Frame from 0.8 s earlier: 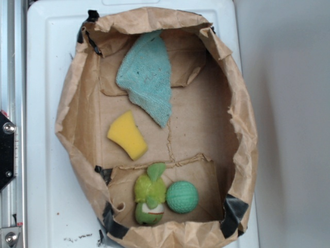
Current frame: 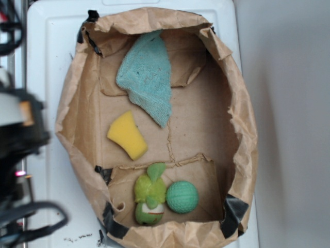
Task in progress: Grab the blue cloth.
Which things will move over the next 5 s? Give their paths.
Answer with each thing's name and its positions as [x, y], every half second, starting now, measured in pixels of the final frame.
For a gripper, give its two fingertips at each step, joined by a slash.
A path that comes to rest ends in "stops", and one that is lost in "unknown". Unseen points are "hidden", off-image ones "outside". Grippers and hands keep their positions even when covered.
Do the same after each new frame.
blue cloth: [146, 77] [146, 77] [146, 77] [146, 77] [146, 77] [146, 77] hidden hidden [136, 83] stops
black robot gripper: outside [135, 155]/[127, 90] [156, 144]/[144, 80] [175, 138]/[159, 77] [182, 138]/[167, 80] [184, 137]/[171, 82] [176, 132]/[164, 79] [170, 125]/[157, 68] [160, 121]/[144, 60] [151, 128]/[137, 67] [154, 134]/[139, 74]

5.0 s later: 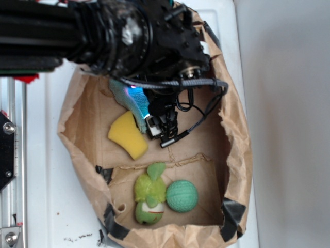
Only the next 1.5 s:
blue cloth: [137, 83] [139, 80] [141, 77] [138, 77]
yellow sponge: [128, 135] [124, 136] [104, 137] [98, 138]
black robot gripper: [154, 134]/[139, 74] [142, 136]/[130, 78] [124, 137]/[114, 81] [119, 138]/[109, 83]

